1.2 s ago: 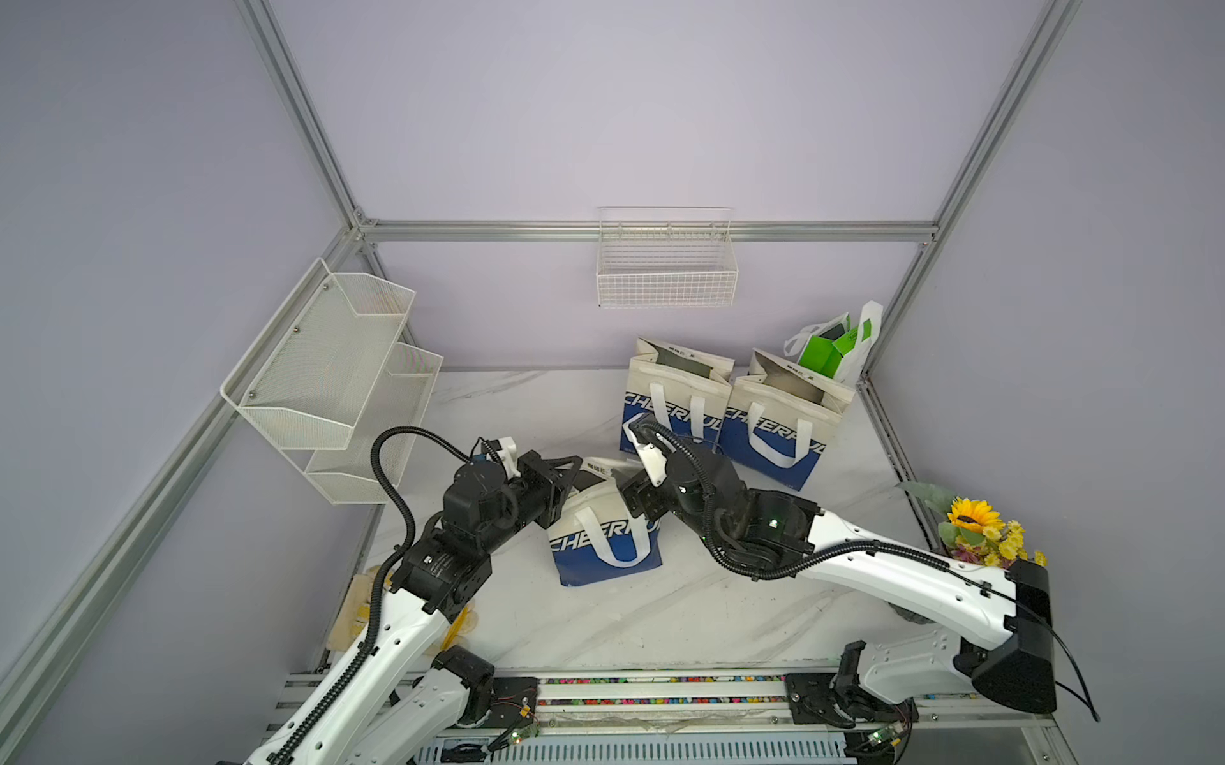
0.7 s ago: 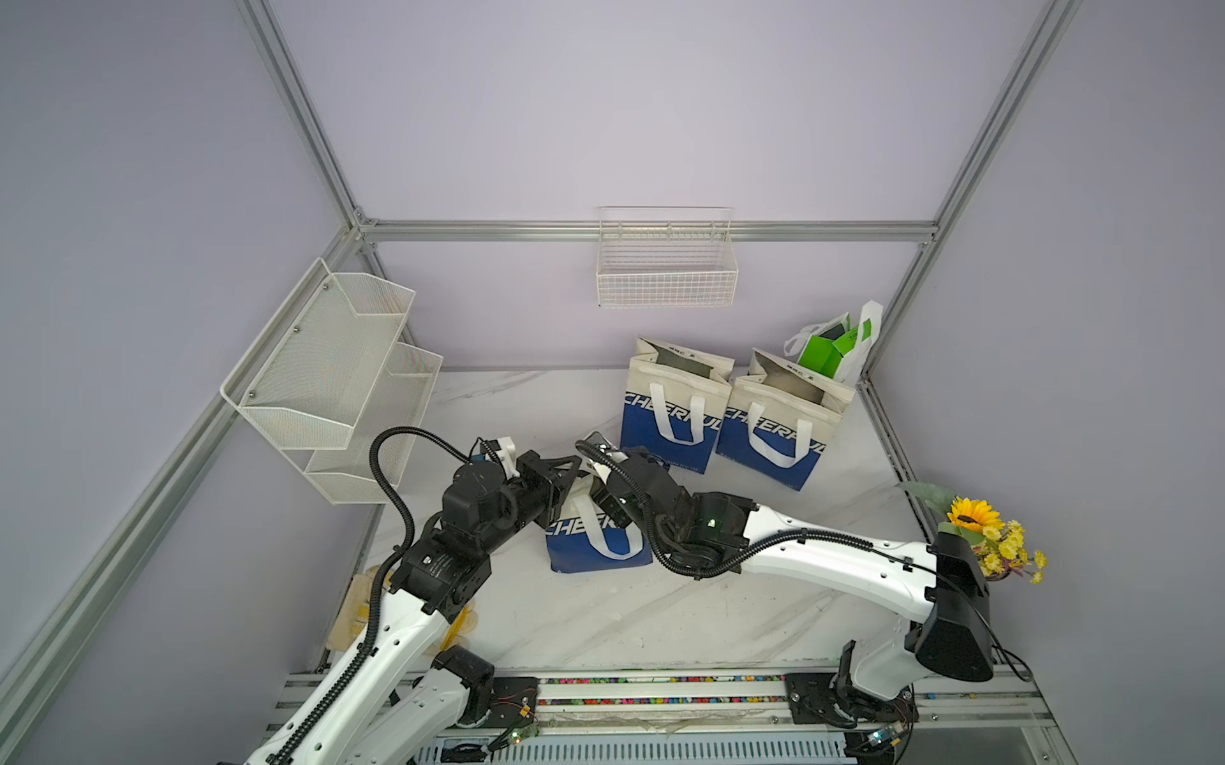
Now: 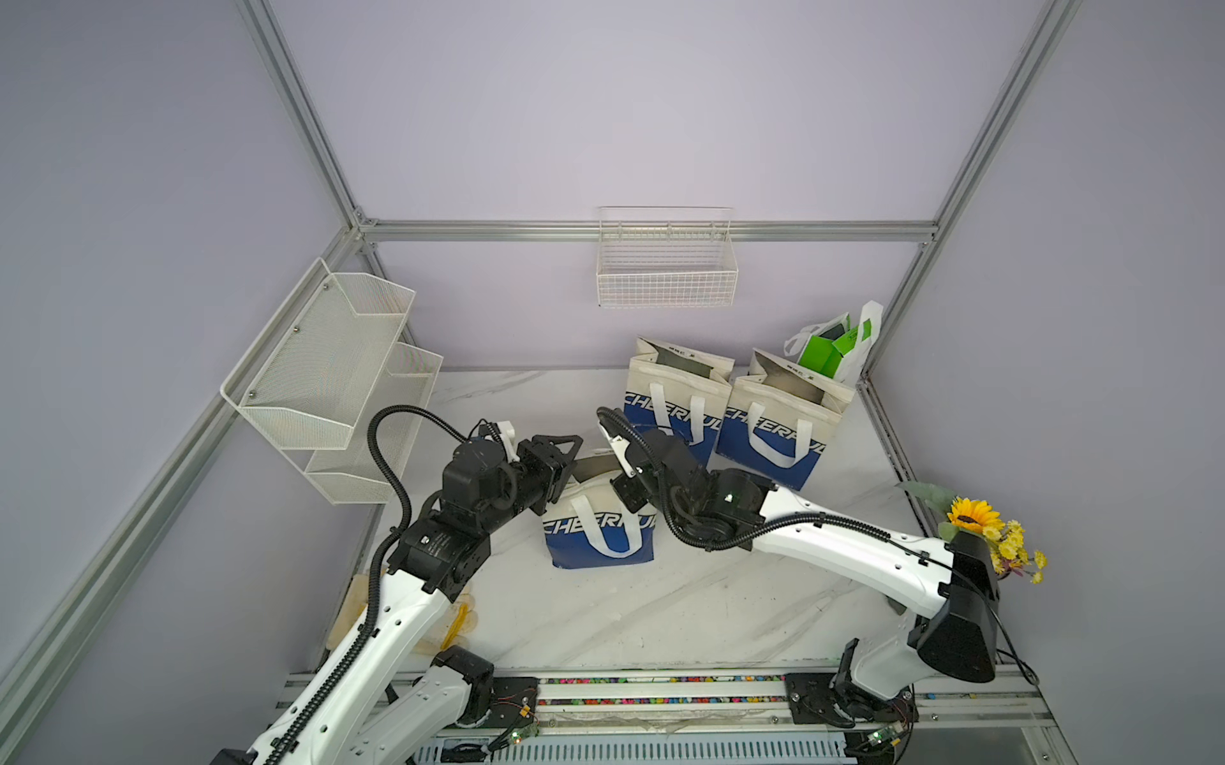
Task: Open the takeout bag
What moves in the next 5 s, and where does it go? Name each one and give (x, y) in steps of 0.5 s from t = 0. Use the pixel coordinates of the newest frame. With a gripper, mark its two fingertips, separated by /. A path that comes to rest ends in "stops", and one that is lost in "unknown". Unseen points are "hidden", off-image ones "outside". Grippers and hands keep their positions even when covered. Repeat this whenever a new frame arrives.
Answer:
blue and white takeout bag: (599, 513) (616, 495) (624, 495) (622, 493) (620, 500) (620, 503) (582, 474) (550, 445) (553, 430) stops
robot's left gripper: (575, 459)/(581, 439) (594, 449)/(614, 429) (612, 483)/(636, 467) (604, 483)/(628, 465) (601, 505)/(628, 480) (604, 499)/(605, 499) (559, 460)/(560, 459) (519, 428)/(520, 427) (515, 408)/(516, 408) (526, 405)/(527, 404) (526, 406)/(530, 403)
robot's right gripper: (620, 456)/(622, 455) (634, 446)/(635, 446) (634, 454)/(662, 443) (646, 446)/(648, 445) (633, 455)/(634, 455) (633, 456)/(634, 455) (608, 424)/(609, 423) (576, 406)/(576, 405) (582, 379)/(583, 379) (573, 378)/(594, 376) (585, 363)/(598, 361)

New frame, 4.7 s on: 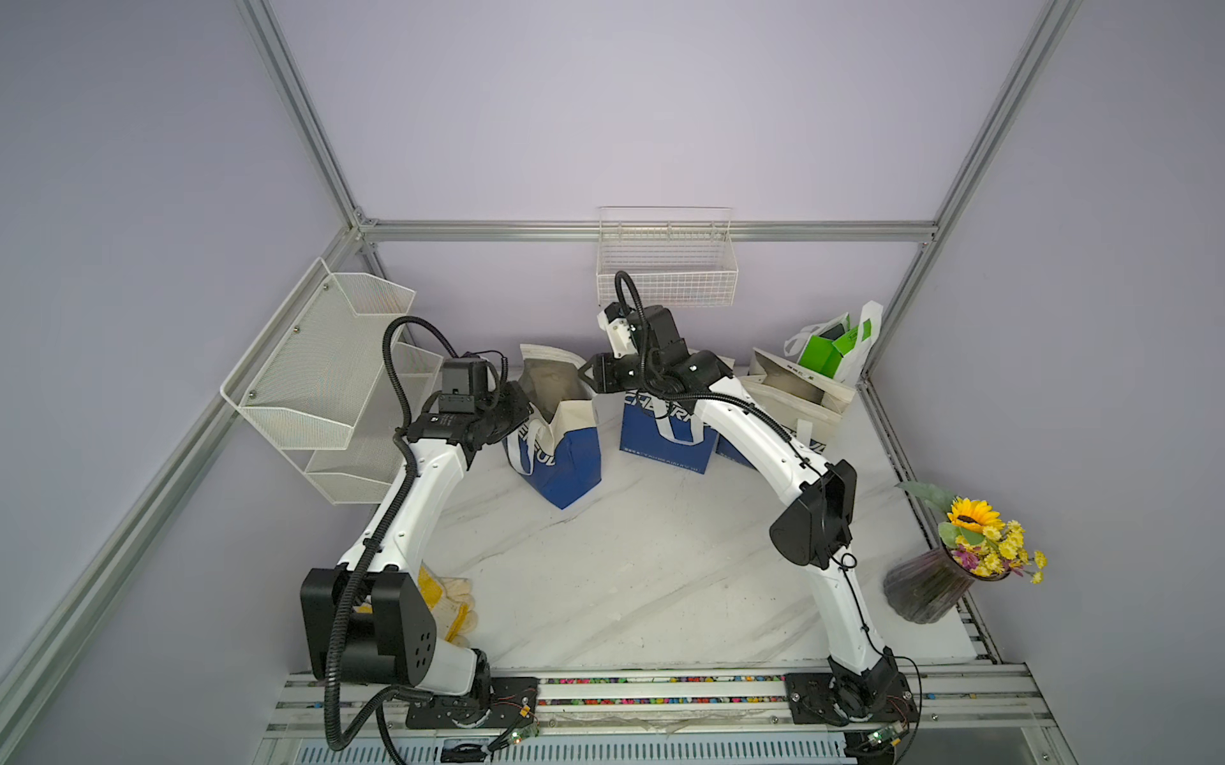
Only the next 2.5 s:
robot's left gripper: (528, 404)/(529, 404) (524, 408)/(532, 401) (490, 417)/(526, 394) (421, 491)/(472, 464) (435, 503)/(483, 485) (452, 483)/(499, 473)
robot's right gripper: (579, 373)/(594, 371) (582, 362)/(599, 359) (622, 414)/(658, 395) (757, 469)/(810, 475) (792, 471)/(837, 484) (773, 457)/(814, 461)

